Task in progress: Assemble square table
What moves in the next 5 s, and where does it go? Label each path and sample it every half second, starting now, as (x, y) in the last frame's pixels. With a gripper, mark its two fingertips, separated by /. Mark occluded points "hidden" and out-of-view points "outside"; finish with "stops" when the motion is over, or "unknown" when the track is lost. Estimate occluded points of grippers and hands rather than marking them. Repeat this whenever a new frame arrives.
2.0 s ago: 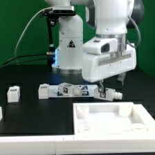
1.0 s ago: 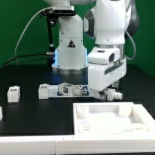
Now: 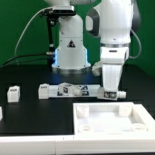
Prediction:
white table leg: (111, 94) (113, 94) (116, 94) (115, 94) stops
gripper: (114, 97)/(115, 94) (122, 96)/(117, 93) (123, 95)/(115, 93) (122, 95)/(113, 94) (122, 95)/(111, 93) (124, 92)/(104, 87) (128, 87)/(114, 81) (123, 87)/(118, 81) (122, 86)/(129, 82) (118, 83)/(136, 81) (113, 84)/(135, 84)

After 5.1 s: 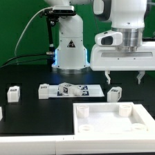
white table leg: (114, 94) (114, 94) (114, 94) (114, 94) (114, 94) (114, 94) (114, 95) (115, 91) (119, 78) (121, 77) (125, 76)
gripper: (113, 84)/(135, 84) (105, 88)/(127, 90) (103, 94)/(126, 93) (105, 91)/(127, 90) (106, 92)/(128, 93) (104, 93)/(125, 97) (104, 93)/(124, 97) (110, 94)/(119, 95) (115, 81)/(125, 81) (114, 67)/(126, 67) (119, 73)/(131, 71)

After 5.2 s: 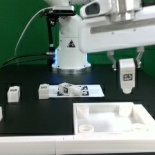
white table leg: (127, 75) (132, 80) (129, 84) (134, 89) (140, 97) (141, 105) (141, 109) (141, 112) (141, 112) (140, 112) (139, 112)
gripper: (123, 68)/(137, 66) (128, 74)/(141, 72) (122, 74)/(135, 74) (131, 79)/(145, 78) (132, 92)/(145, 90) (134, 97)/(147, 96) (134, 103)/(147, 102) (134, 103)/(147, 102) (131, 104)/outside (121, 105)/(151, 102) (130, 104)/(144, 104)

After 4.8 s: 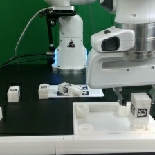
white table leg: (140, 112) (136, 112) (139, 112) (140, 112) (140, 112) (140, 112) (144, 112) (142, 113) stops
gripper: (121, 105)/(151, 103) (130, 104)/(144, 104) (137, 104)/(148, 108) (140, 104)/(149, 108) (131, 101)/outside (132, 105)/outside (139, 104)/(154, 104) (138, 103)/(151, 106) (137, 103)/(147, 107) (129, 102)/outside (125, 108)/outside

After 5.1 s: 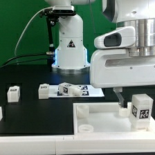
gripper: (125, 108)/outside (133, 107)/(148, 107) (134, 104)/(143, 108) (133, 104)/(141, 108) (124, 104)/(154, 107) (125, 107)/outside (133, 106)/(146, 108) (141, 105)/(145, 109) (138, 104)/(149, 108) (128, 104)/outside (128, 105)/outside

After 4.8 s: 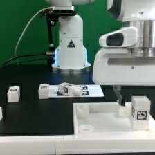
gripper: (126, 106)/outside (135, 105)/(149, 106) (137, 104)/(147, 107) (145, 104)/(146, 109) (142, 103)/outside (136, 105)/outside (130, 108)/outside (135, 107)/(147, 110) (140, 107)/(141, 112) (141, 107)/(140, 112) (142, 96)/(142, 105)

